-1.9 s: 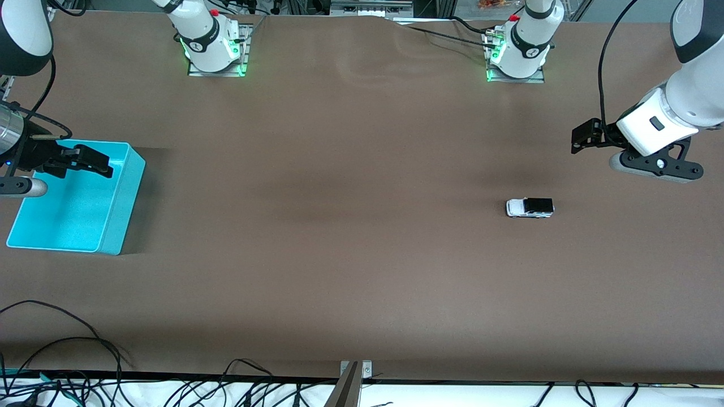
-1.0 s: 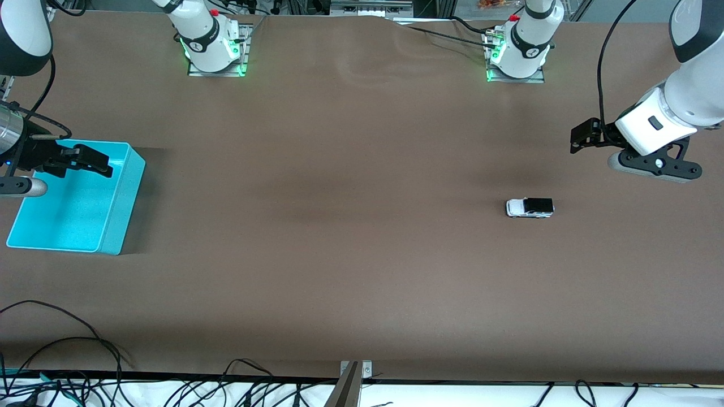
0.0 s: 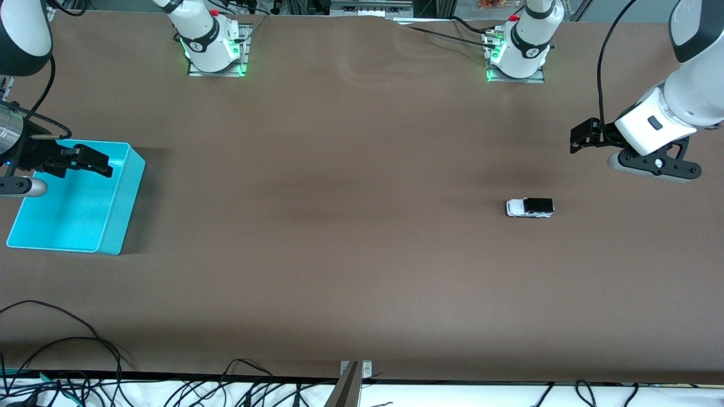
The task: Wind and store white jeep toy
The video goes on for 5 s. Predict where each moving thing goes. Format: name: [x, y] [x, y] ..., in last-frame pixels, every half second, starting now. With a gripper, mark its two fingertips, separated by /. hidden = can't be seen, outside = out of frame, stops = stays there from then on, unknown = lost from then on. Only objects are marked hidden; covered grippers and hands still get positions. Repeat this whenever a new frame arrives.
robot's left gripper: [574, 148]/[616, 157] [574, 148]/[615, 157] [574, 148]/[616, 157] [573, 147]/[615, 156] [564, 147]/[604, 159] [566, 142]/[600, 166] [565, 146]/[592, 176] [563, 166]/[577, 199] [547, 200]/[554, 231] [536, 197]/[539, 227] [534, 189]/[536, 217]

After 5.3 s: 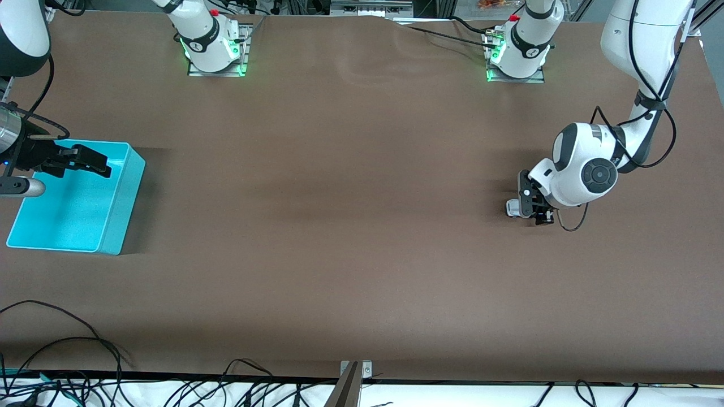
white jeep toy with black roof: [529, 207] [529, 205] [534, 205] [557, 205] [578, 203] [592, 203] [597, 204] [579, 205] [537, 204] [471, 203] [400, 203]
robot's left gripper: [531, 191]/[532, 215] [531, 197]/[531, 212] [537, 197]/[537, 212] [559, 197]/[559, 212] [582, 197]/[583, 212] [598, 197]/[598, 212] [601, 197]/[602, 213] [613, 188]/[615, 217] [617, 171]/[628, 203] [586, 147]/[612, 172] [578, 147]/[613, 161]

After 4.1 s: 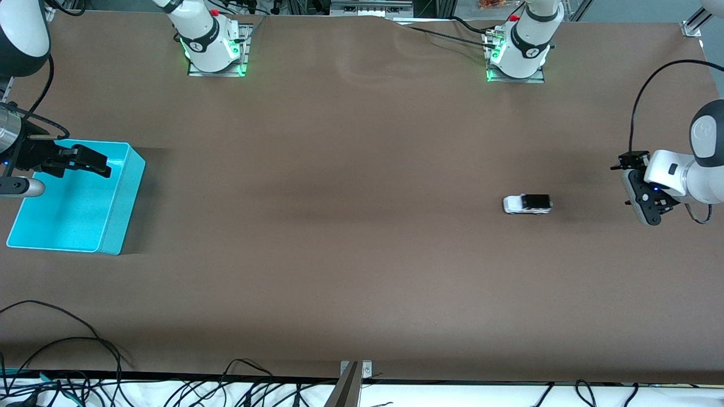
white jeep toy with black roof: [527, 203] [456, 203] [386, 203] [316, 203] [252, 203] [215, 203] [192, 203] stops
robot's left gripper: [613, 168]/[627, 199] [581, 145]/[610, 167] [580, 147]/[616, 160] [587, 143]/[629, 155] [611, 137]/[655, 145] [599, 128]/[642, 137] [610, 124]/[654, 132] [615, 129]/[659, 137] stops
robot's right gripper: [65, 173]/[107, 173] [65, 173]/[107, 173] [65, 173]/[107, 173] [64, 174]/[107, 174] [60, 174]/[103, 173] [64, 172]/[107, 171] [74, 184]/[116, 168] [105, 200]/[129, 167] [146, 207]/[159, 174] [176, 210]/[182, 181] [186, 218]/[191, 190]

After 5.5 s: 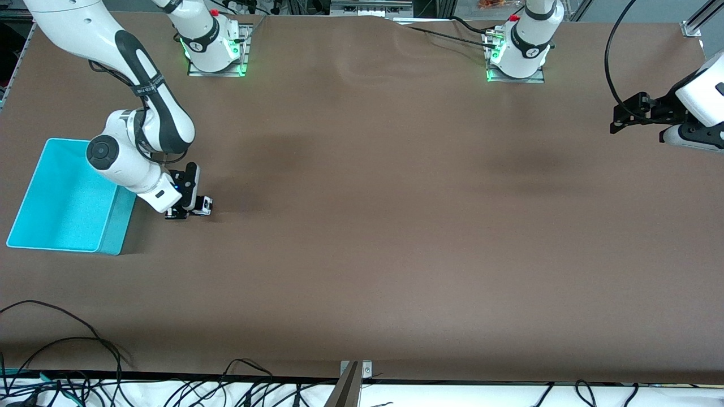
white jeep toy with black roof: [190, 205] [182, 207] [136, 198] [79, 178] [68, 176] [80, 181] [84, 182] stops
robot's right gripper: [190, 213]/[193, 198] [185, 217]/[188, 201] [135, 209]/[139, 191] [73, 188]/[77, 170] [68, 186]/[71, 169] [83, 190]/[86, 174] [88, 190]/[90, 175] [81, 196]/[86, 169] [60, 202]/[65, 170] [41, 198]/[59, 162] [56, 193]/[88, 168]

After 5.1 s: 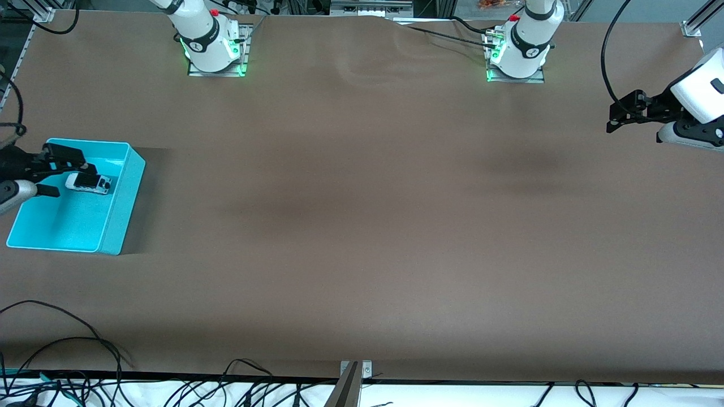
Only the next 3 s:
robot's right gripper: [61, 191]/[95, 171] [72, 187]/[112, 178] [74, 183]/[116, 177] [80, 146]/[121, 147] [80, 133]/[121, 134] stops

